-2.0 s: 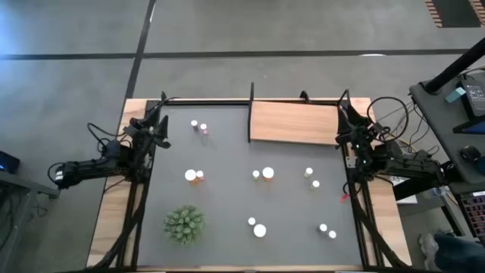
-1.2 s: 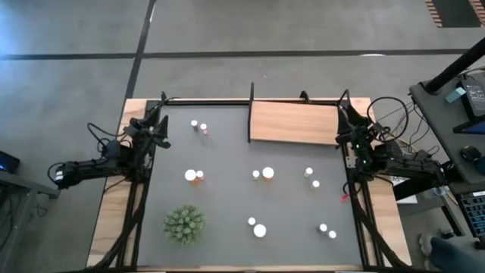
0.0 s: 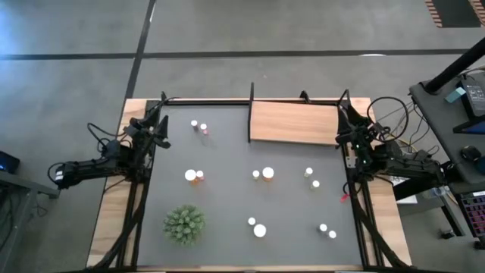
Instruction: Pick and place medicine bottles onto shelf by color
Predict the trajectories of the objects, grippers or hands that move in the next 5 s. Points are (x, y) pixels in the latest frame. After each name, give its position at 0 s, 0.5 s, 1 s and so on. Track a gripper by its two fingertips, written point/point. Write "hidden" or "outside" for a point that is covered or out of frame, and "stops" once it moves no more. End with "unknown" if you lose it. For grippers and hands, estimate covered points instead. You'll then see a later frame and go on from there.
robot's left gripper: (159, 111)/(167, 116) (159, 111)/(167, 116) (159, 111)/(167, 116) (159, 111)/(167, 116) (159, 111)/(167, 116) (159, 111)/(168, 116) (169, 116)/(178, 123) (171, 115)/(179, 119) (183, 110)/(192, 114) (200, 116)/(210, 119) (205, 127)/(215, 127)

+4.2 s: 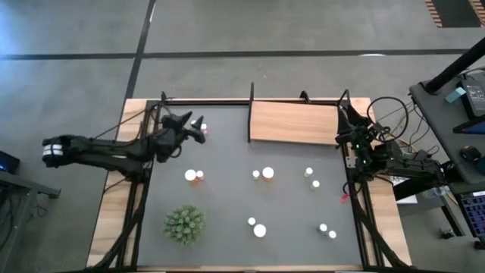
small pink bottle with white cap: (205, 130) hidden hidden hidden (204, 130) (204, 130) (204, 129) (208, 133) (218, 141) (231, 151) (238, 154)
robot's left gripper: (191, 112)/(201, 115) (204, 121)/(214, 123) (203, 131)/(213, 130) (203, 136)/(212, 131) (201, 129)/(208, 121) (202, 130)/(209, 123) (203, 129)/(207, 125) (206, 131)/(209, 128) (216, 140)/(219, 138) (230, 151)/(235, 149) (240, 153)/(244, 152)

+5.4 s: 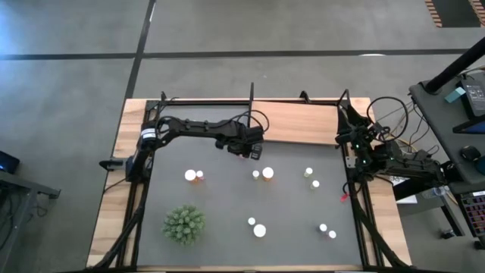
robot's left gripper: (242, 150)/(246, 151) (243, 149)/(247, 151) (242, 149)/(246, 151) (242, 148)/(248, 152) (240, 145)/(250, 150) (221, 134)/(231, 139) (192, 131)/(204, 134) (188, 125)/(200, 127) (189, 122)/(200, 123) (190, 122)/(201, 123) (193, 121)/(200, 122)

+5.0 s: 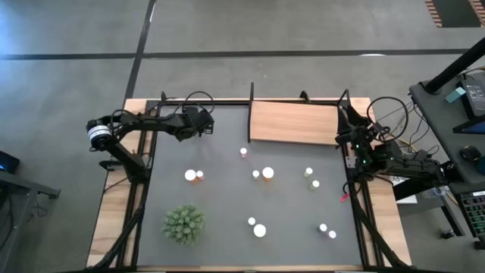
robot's left gripper: (193, 121)/(200, 122) (194, 122)/(199, 122) (205, 129)/(209, 130) (222, 141)/(226, 143) (232, 151)/(235, 153) (238, 158)/(242, 161) (241, 162)/(244, 165) stops

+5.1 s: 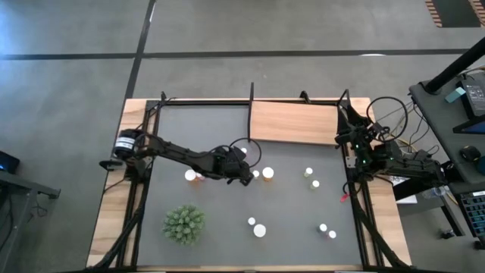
robot's left gripper: (239, 158)/(248, 166) (242, 154)/(253, 163) (243, 155)/(255, 165) (242, 158)/(254, 167) (221, 153)/(233, 163) (192, 156)/(205, 163) (183, 166)/(195, 174) (187, 166)/(198, 175) (188, 169)/(198, 178) stops

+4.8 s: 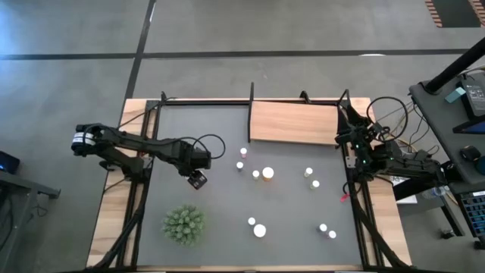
large orange bottle with white cap: (192, 176) (193, 172) (193, 168) hidden hidden hidden hidden (193, 166) stops
small pink bottle with white cap: (200, 176) (200, 176) (200, 175) (200, 175) (200, 174) (201, 173) (203, 173) (205, 172) (212, 168) (222, 164) (227, 162)
robot's left gripper: (192, 171)/(198, 177) (194, 159)/(200, 167) (198, 151)/(204, 159) (195, 162)/(205, 164) (195, 171)/(205, 168) (196, 174)/(206, 171) (198, 174)/(203, 172) (204, 172)/(208, 170) (210, 167)/(215, 166) (221, 160)/(225, 160) (228, 156)/(232, 157)

